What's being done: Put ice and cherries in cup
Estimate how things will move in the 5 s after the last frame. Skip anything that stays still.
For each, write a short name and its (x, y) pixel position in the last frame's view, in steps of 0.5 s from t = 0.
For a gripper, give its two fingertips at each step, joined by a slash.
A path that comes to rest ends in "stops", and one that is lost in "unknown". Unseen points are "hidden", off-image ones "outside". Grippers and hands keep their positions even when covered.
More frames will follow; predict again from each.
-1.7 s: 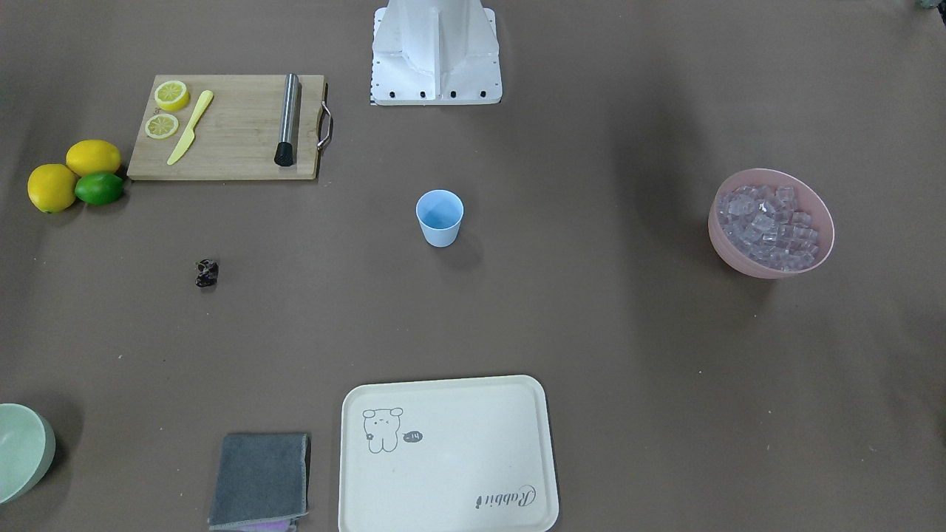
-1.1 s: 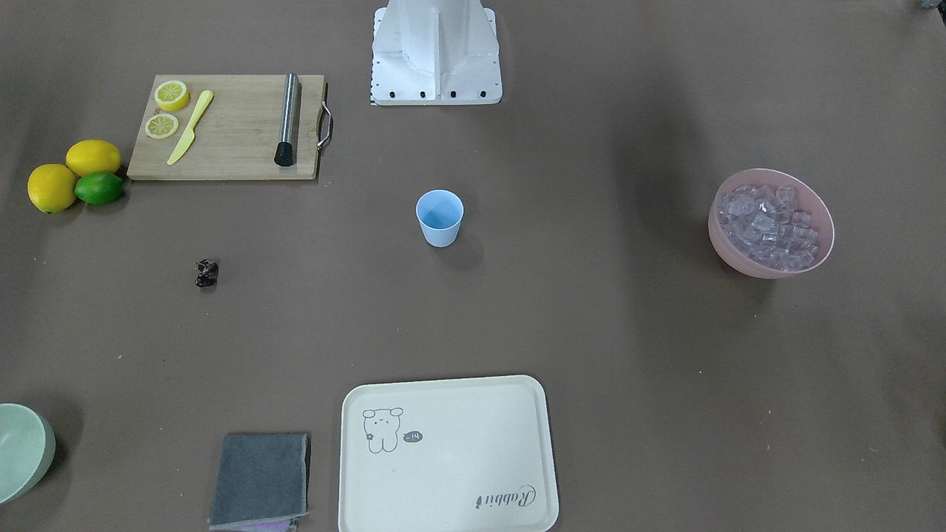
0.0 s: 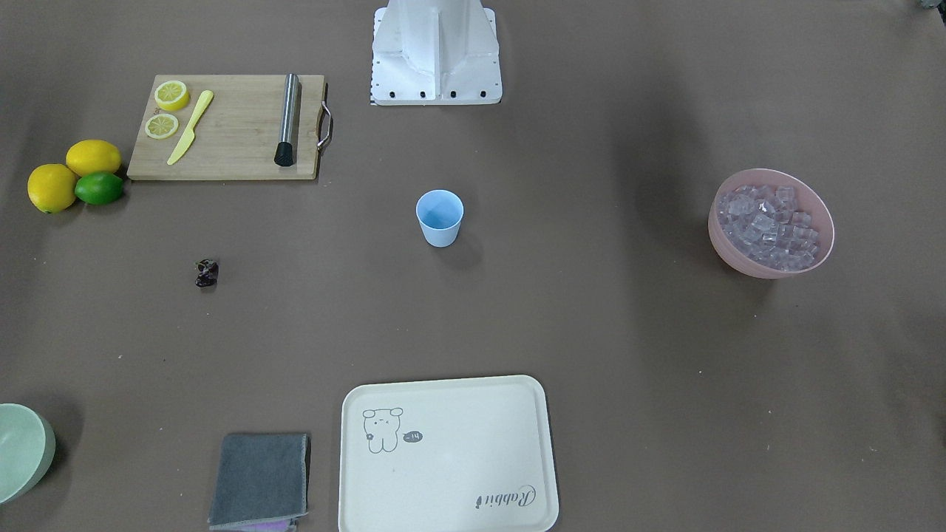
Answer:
robot's left gripper: outside outside outside outside outside/(919, 160) (889, 202)/(827, 183) (822, 217)/(768, 199) (810, 224)/(759, 207) (799, 232)/(755, 216) (792, 235)/(751, 220) (791, 233)/(750, 218)

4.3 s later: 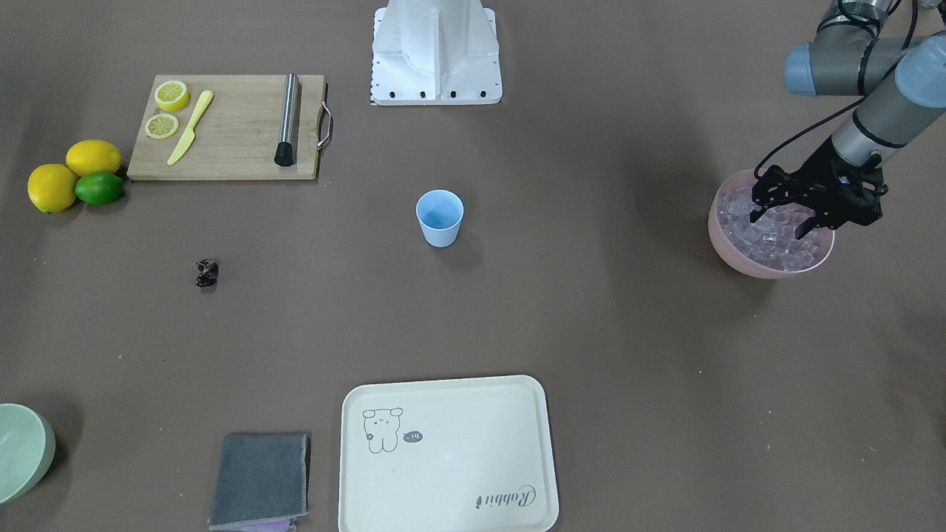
clear ice cube: (766, 225) (766, 225) (766, 225) (766, 225) (766, 225) (766, 225) (766, 220) (766, 215) (768, 212) (778, 217) (789, 221)
robot's left gripper: (795, 235)/(753, 220) (792, 234)/(750, 219) (790, 233)/(750, 218) (778, 231)/(755, 222) (765, 227)/(762, 226) (775, 229)/(754, 221) (792, 227)/(752, 212) (790, 220)/(757, 209) (779, 218)/(749, 207) (767, 217)/(751, 210) (775, 215)/(761, 209)

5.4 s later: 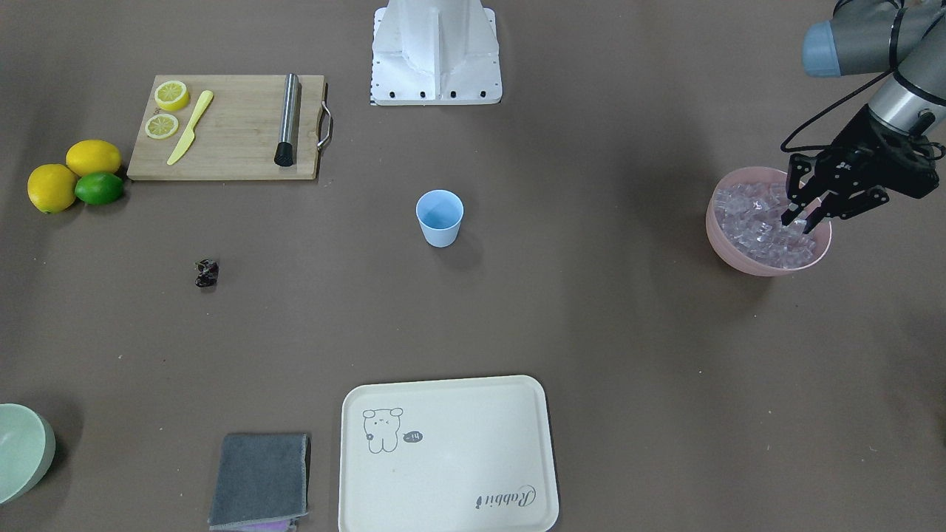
clear ice cube: (797, 225) (628, 218) (506, 211) (476, 204) (447, 198) (442, 208) (442, 222) (442, 231) stops
robot's left gripper: (801, 229)/(785, 223) (677, 240)/(661, 233) (471, 199)/(454, 194) (445, 198)/(429, 193) (450, 202)/(435, 199) (465, 199)/(423, 190) (551, 179)/(499, 179) (707, 162)/(665, 180) (772, 166)/(745, 197) (755, 170)/(738, 206) (737, 176)/(722, 213)

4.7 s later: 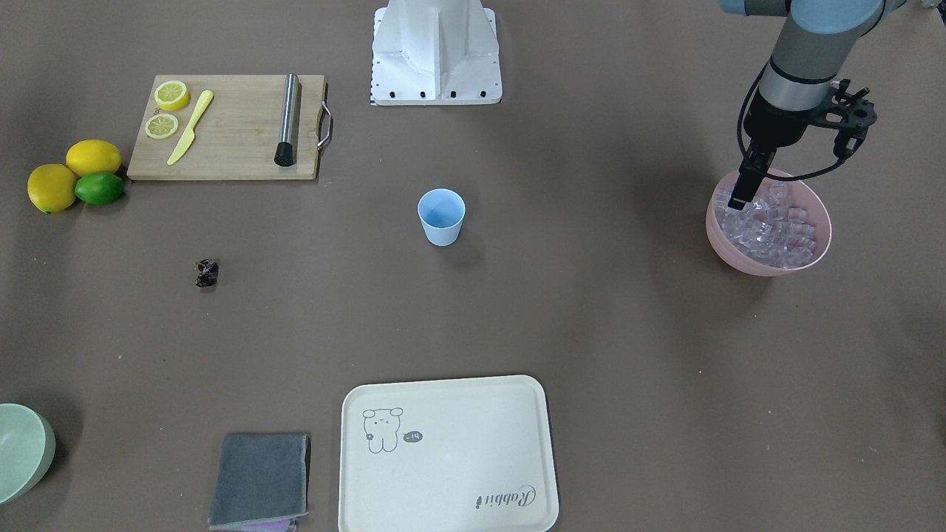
clear ice cube: (729, 216) (729, 216) (729, 216) (727, 215) (726, 215) (724, 214) (725, 211) (730, 208) (735, 205) (659, 201) (548, 196)
robot's left gripper: (747, 170)/(732, 207) (736, 181)/(721, 217) (737, 190)/(724, 216) (737, 192)/(724, 218) (733, 191)/(720, 217) (730, 192)/(718, 216) (727, 201)/(721, 211) (734, 199)/(728, 209) (761, 194)/(755, 204) (640, 217)/(630, 225) (510, 190)/(498, 194)

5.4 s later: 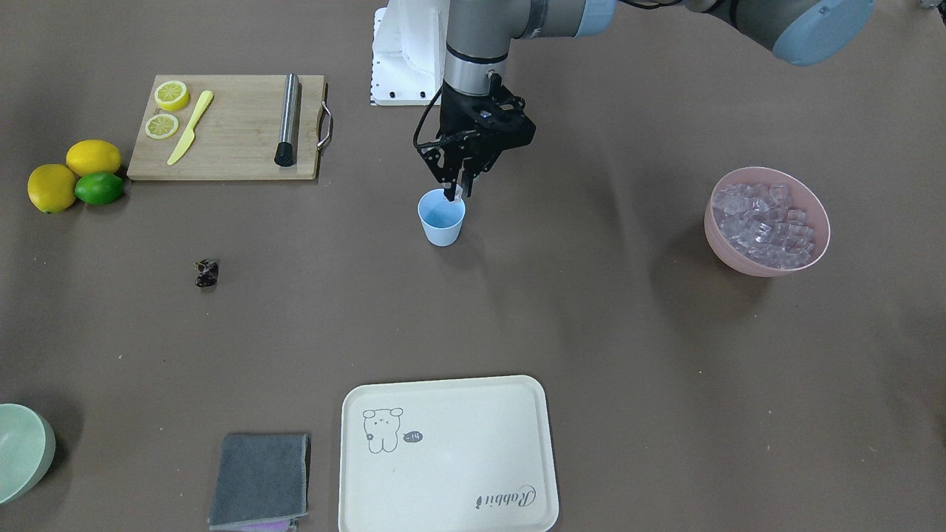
clear ice cube: (458, 192) (453, 202) (448, 212) (442, 223) stops
robot's left gripper: (465, 195)/(452, 199) (457, 208)/(443, 212) (485, 177)/(437, 187) (606, 180)/(552, 190) (726, 172)/(672, 179) (814, 177)/(765, 187) (792, 192)/(754, 211) (754, 197)/(718, 214) (746, 204)/(724, 214) (746, 201)/(726, 209) (774, 199)/(754, 207)

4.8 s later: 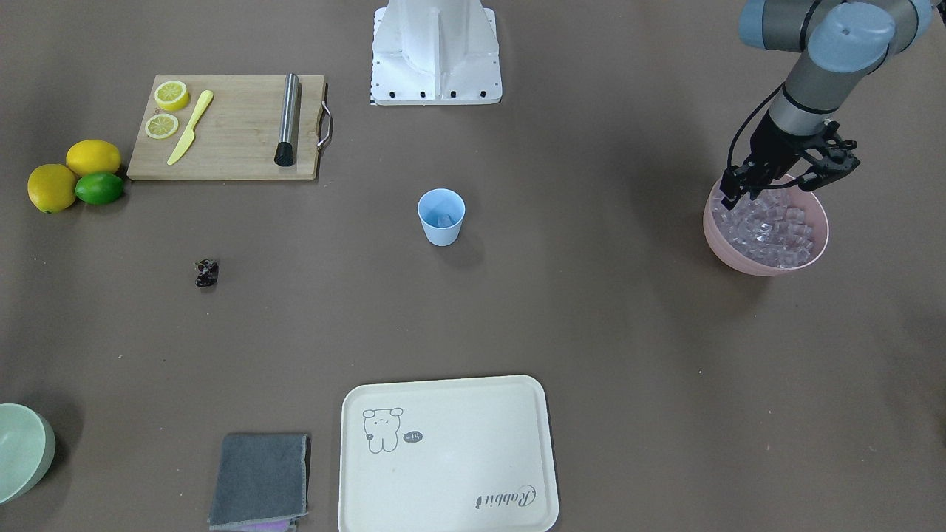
clear ice cube: (736, 201) (716, 206) (650, 203) (555, 195) (461, 187) (445, 197) (443, 209) (442, 220) stops
robot's left gripper: (758, 198)/(738, 206) (752, 205)/(729, 213) (589, 202)/(561, 206) (497, 199)/(469, 200) (462, 191)/(435, 191) (455, 197)/(429, 197) (462, 202)/(426, 202) (530, 205)/(474, 209) (642, 214)/(574, 218) (720, 219)/(650, 228) (737, 221)/(669, 232)
robot's right gripper: outside outside outside outside outside outside outside outside (49, 232)/outside (179, 240)/(119, 255) (234, 257)/(179, 266)

